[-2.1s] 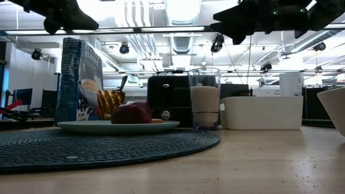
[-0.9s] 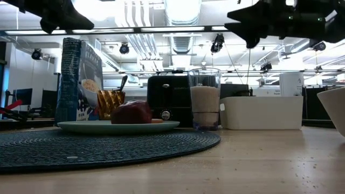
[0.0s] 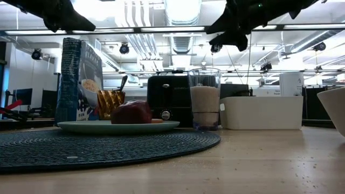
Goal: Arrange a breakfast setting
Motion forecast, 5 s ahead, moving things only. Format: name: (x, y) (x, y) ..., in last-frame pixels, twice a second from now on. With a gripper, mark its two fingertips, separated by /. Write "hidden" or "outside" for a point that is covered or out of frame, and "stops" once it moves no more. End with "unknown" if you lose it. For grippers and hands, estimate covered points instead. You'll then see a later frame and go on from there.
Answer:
robot's left gripper: (94, 29)/(95, 28) (93, 26)/(93, 26) (93, 24)/(93, 24) (93, 25)/(94, 24) (93, 24)/(94, 24) (87, 24)/(88, 24) (84, 22)/(85, 21) stops
robot's right gripper: (204, 43)/(207, 51) (210, 46)/(215, 57) (230, 46)/(233, 55) (204, 43)/(206, 52) (166, 44)/(173, 49) (133, 58)/(140, 59) (122, 75)/(130, 75) (118, 81)/(126, 81) (121, 80)/(122, 80) (120, 75)/(121, 75) (121, 61)/(122, 61)

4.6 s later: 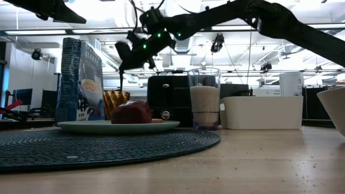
white bowl: (344, 113) (344, 113) (344, 113) (344, 113) (344, 113) (344, 113) (344, 114) (313, 106) (268, 104) (230, 107) (192, 111)
robot's left gripper: (85, 21)/(85, 21) (85, 21)/(86, 21) (85, 21)/(86, 21) (86, 22)/(86, 22) (87, 27)/(87, 26) stops
robot's right gripper: (120, 71)/(121, 71) (121, 60)/(122, 60) (127, 42)/(128, 42) (196, 26)/(196, 26) (285, 63)/(306, 62) (317, 114)/(333, 109) (323, 119)/(324, 118) (279, 100)/(279, 100) (185, 96)/(185, 96) (149, 95)/(150, 95) (146, 81)/(157, 85)

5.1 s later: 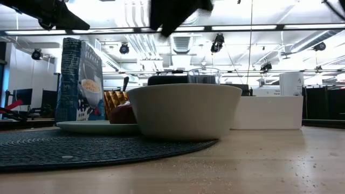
white bowl: (185, 112) (185, 112) (185, 112) (131, 110) (81, 109) (55, 109) (50, 109) stops
robot's left gripper: (89, 28)/(89, 27) (95, 29)/(95, 27) (104, 23)/(104, 20) (107, 22)/(107, 19) (107, 23)/(108, 20) (104, 19)/(104, 17) (95, 20)/(95, 19) (78, 16)/(78, 14) (73, 15)/(72, 13) stops
robot's right gripper: (151, 53)/(160, 57) (204, 46)/(204, 47) (230, 98)/(230, 98) (196, 136)/(196, 136) (171, 128)/(171, 128) (155, 121)/(155, 121) (149, 57)/(149, 57) (134, 62)/(134, 62) (124, 67)/(127, 68) (121, 80)/(128, 82) (121, 77)/(127, 79)

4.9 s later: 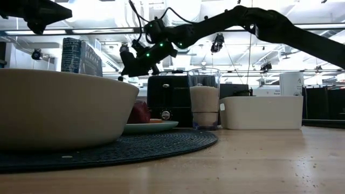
robot's left gripper: (72, 14)/(72, 12) (72, 14)/(72, 12) (72, 14)/(72, 12) (72, 14)/(72, 12) (72, 14)/(72, 12) (72, 14)/(72, 12) (72, 14)/(72, 12) (72, 14)/(72, 12) outside outside outside
robot's right gripper: (122, 76)/(129, 77) (116, 83)/(122, 84) (118, 83)/(118, 83) (120, 74)/(120, 74) (115, 81)/(123, 83) (113, 81)/(119, 82) (115, 79)/(116, 79) (120, 69)/(120, 69) (134, 36)/(134, 36) (160, 34)/(160, 34) (180, 29)/(180, 29)

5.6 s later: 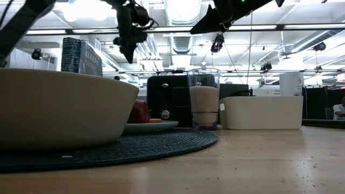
metal spoon: (118, 100) (118, 100) (116, 100) (116, 99) (118, 98) (122, 95) (121, 91) (118, 79) (117, 65) (116, 50) (115, 47)
robot's left gripper: (130, 62)/(130, 62) (122, 70)/(125, 70) (114, 76)/(118, 78) (113, 77)/(117, 78) (109, 81)/(112, 82) (111, 79)/(112, 79) (110, 74)/(110, 74) (109, 68)/(109, 68) (109, 58)/(109, 58) (102, 25)/(102, 25) (95, 5)/(95, 5)
robot's right gripper: (188, 41)/(189, 41) (189, 42)/(189, 42) (189, 42)/(189, 42) (189, 42)/(189, 42) (189, 43)/(189, 43) (189, 43)/(189, 43) (189, 43)/(189, 43) (189, 43)/(189, 43) (189, 43)/(189, 43) (171, 42)/(171, 42) (154, 36)/(154, 36)

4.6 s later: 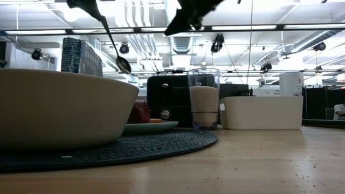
red apple: (130, 113) (130, 113) (130, 113) (131, 113) (132, 113) (139, 113) (142, 114) stops
clear glass with beige contents: (205, 99) (205, 99) (205, 99) (205, 99) (205, 99) (205, 99) (206, 99) (209, 100) (215, 100) (219, 101) (219, 101)
white rectangular bin: (261, 113) (261, 113) (261, 113) (261, 113) (261, 113) (261, 113) (262, 113) (265, 113) (274, 113) (280, 113) (280, 113)
robot's left gripper: (101, 22)/(101, 22) (95, 6)/(95, 6) (110, 8)/(110, 8) (124, 8)/(124, 8) (125, 5)/(125, 3) outside (108, 29)/(106, 21) (104, 22)/(102, 13) (100, 16)/(98, 8) (101, 18)/(99, 10) (99, 21)/(98, 16)
robot's right gripper: (165, 41)/(165, 41) (148, 31)/(148, 31) (119, 31)/(123, 36) (116, 21)/(119, 25) (118, 27)/(118, 27) (131, 18)/(131, 18) (165, 75)/(165, 75) (166, 109)/(166, 107) (165, 99)/(166, 99) (167, 82)/(168, 81) (163, 113)/(163, 109)

